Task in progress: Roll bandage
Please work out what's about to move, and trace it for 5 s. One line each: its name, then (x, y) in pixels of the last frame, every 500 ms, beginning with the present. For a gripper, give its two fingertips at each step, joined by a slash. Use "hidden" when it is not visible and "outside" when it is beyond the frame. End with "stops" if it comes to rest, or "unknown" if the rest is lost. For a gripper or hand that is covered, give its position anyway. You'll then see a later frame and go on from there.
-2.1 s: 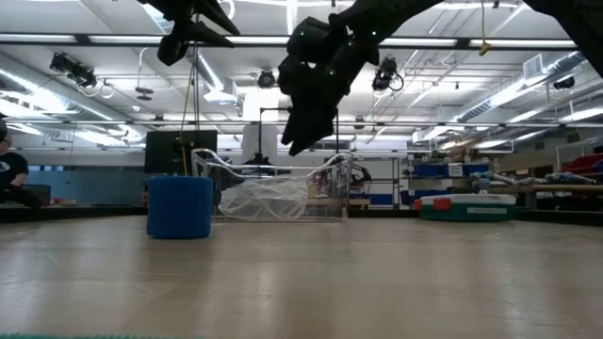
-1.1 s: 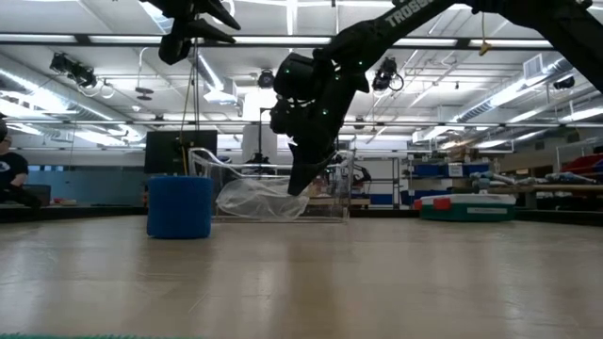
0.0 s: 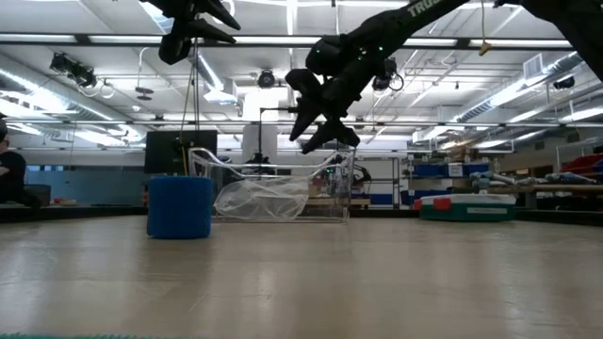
clear zip bag: (262, 200) (262, 200) (266, 200) (273, 200) (291, 200) (291, 200) (288, 200) (285, 117) (303, 37) (311, 6) (307, 4)
clear plastic bin: (270, 186) (270, 186) (275, 186) (283, 186) (302, 186) stops
robot's left gripper: (235, 43)/(240, 31) (235, 42)/(240, 30) (236, 40)/(241, 28) (237, 37)/(242, 24) (238, 36)/(242, 24) (238, 33)/(242, 20) (239, 31)/(243, 18) (250, 12)/outside (246, 6)/outside (251, 2)/outside outside
robot's right gripper: (289, 138)/(300, 150) (266, 114)/(285, 136) (287, 162)/(302, 172) (324, 174)/(338, 179) (317, 166)/(333, 174) (317, 180)/(334, 186) (313, 181)/(318, 183) (307, 109)/(307, 109) (345, 1)/(345, 1) outside outside

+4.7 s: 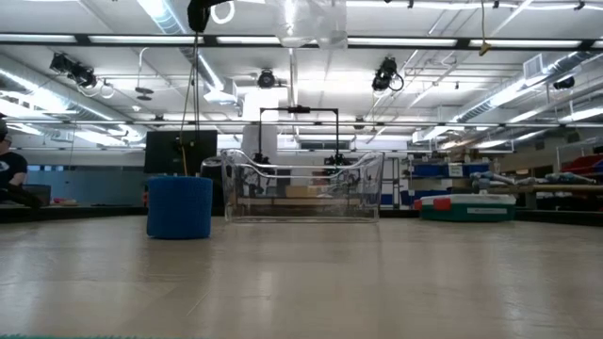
clear zip bag: (309, 6) (305, 4) (298, 2) (288, 2) (281, 5) (249, 25) (243, 24) (253, 21) (258, 17) stops
robot's right gripper: outside outside outside outside outside outside outside outside outside outside outside/(259, 9)

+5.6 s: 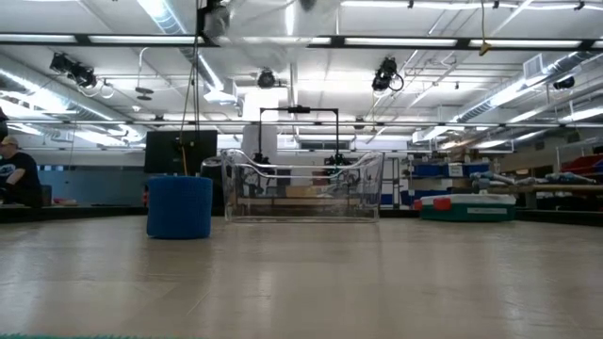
blue bandage roll: (179, 207) (179, 207) (179, 207) (179, 207) (179, 207) (179, 207) (179, 207) (179, 207) (179, 207) (179, 207) (207, 201)
clear zip bag: (271, 14) (262, 15) (243, 23) (184, 40) (164, 55) (144, 69) (132, 79) (117, 114) (81, 145) (61, 154) (58, 155)
robot's left gripper: outside outside outside outside (113, 2)/(113, 2) (107, 34)/(107, 33) (161, 25)/(161, 25) (136, 56)/(135, 55) (101, 87)/(101, 87) (73, 105)/(73, 105) (71, 103)/(71, 103)
robot's right gripper: outside outside outside outside (231, 17)/(228, 41) (203, 42)/(203, 73) (215, 82)/(211, 110) (203, 103)/(199, 123) (192, 129)/(191, 145) (179, 131)/(176, 150) (210, 189)/(206, 200)

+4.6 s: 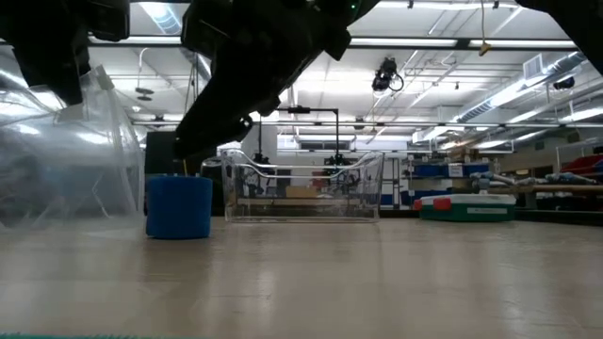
blue bandage roll: (179, 207) (214, 200) (222, 200) (245, 106) (263, 31) (266, 33) (284, 40) (332, 49) (380, 54) (394, 40) (408, 26)
clear zip bag: (58, 155) (58, 155) (64, 155) (122, 119) (172, 89) (192, 85) (199, 83) (239, 89) (285, 97) (318, 111) (351, 124)
robot's left gripper: (74, 105)/(74, 105) (72, 103)/(72, 103) (76, 101)/(76, 100) (104, 60)/(104, 59) (181, 26)/(181, 26) (205, 39)/(205, 38) (212, 37)/(212, 37) (212, 46)/(212, 46) (289, 44)/(289, 44) (324, 67)/(324, 67) (331, 68)/(332, 68)
robot's right gripper: (181, 134)/(178, 152) (224, 202)/(220, 208) (230, 202)/(228, 205) (246, 125)/(246, 127) (264, 30)/(264, 31) (265, 28)/(265, 29) (280, 32)/(280, 33) (313, 41)/(313, 42) (391, 38)/(390, 40) (426, 23)/(426, 24) (419, 11)/(418, 12)

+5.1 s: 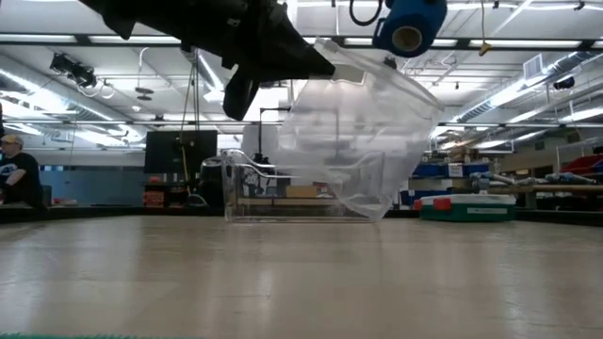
blue bandage roll: (411, 24) (418, 45) (419, 46) (407, 45) (399, 64) (383, 58) (372, 50) (391, 57) (389, 64) (382, 63) (384, 90)
clear zip bag: (358, 127) (355, 130) (355, 131) (353, 132) (330, 137) (342, 137) (349, 138) (349, 139) (349, 139) (334, 140) (312, 140)
robot's left gripper: (331, 70)/(331, 70) (328, 75)/(328, 75) (327, 76)/(327, 76) (327, 77)/(327, 77) (327, 77)/(327, 77) (324, 77)/(324, 77) (324, 79)/(324, 79) stops
robot's right gripper: (429, 5)/(429, 6) (437, 27)/(436, 28) (433, 28)/(432, 29) (416, 27)/(416, 28) (407, 46)/(406, 47) (413, 42)/(413, 43) (369, 46)/(369, 46) (386, 52)/(386, 53) (381, 54)/(381, 55) (378, 64)/(378, 65) (378, 89)/(378, 89)

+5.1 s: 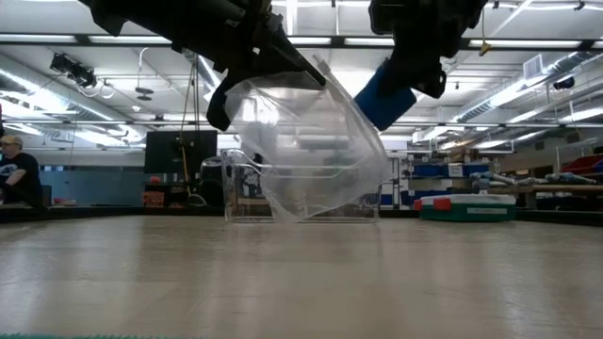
blue bandage roll: (384, 97) (379, 92) (374, 87) (369, 82) (365, 77) (364, 99) (405, 120) (440, 163) (453, 166) (399, 155) (378, 185)
clear zip bag: (308, 140) (323, 143) (338, 146) (331, 146) (318, 144) (300, 135) (304, 145) (343, 134) (327, 136) (309, 134) (306, 133)
robot's left gripper: (322, 83)/(322, 83) (322, 83)/(322, 83) (321, 84)/(321, 84) (320, 87)/(320, 87) (321, 85)/(321, 85) (321, 87)/(321, 86) (325, 85)/(325, 85) (334, 79)/(334, 79) (311, 89)/(312, 89) (312, 78)/(312, 77) (310, 72)/(310, 72)
robot's right gripper: (378, 98)/(378, 98) (369, 102)/(369, 102) (369, 98)/(369, 99) (363, 83)/(363, 83) (358, 85)/(358, 85) (357, 90)/(357, 90) (386, 98)/(386, 99) (453, 149)/(450, 165) (458, 135)/(448, 172) (425, 106)/(414, 133) (444, 103)/(435, 128)

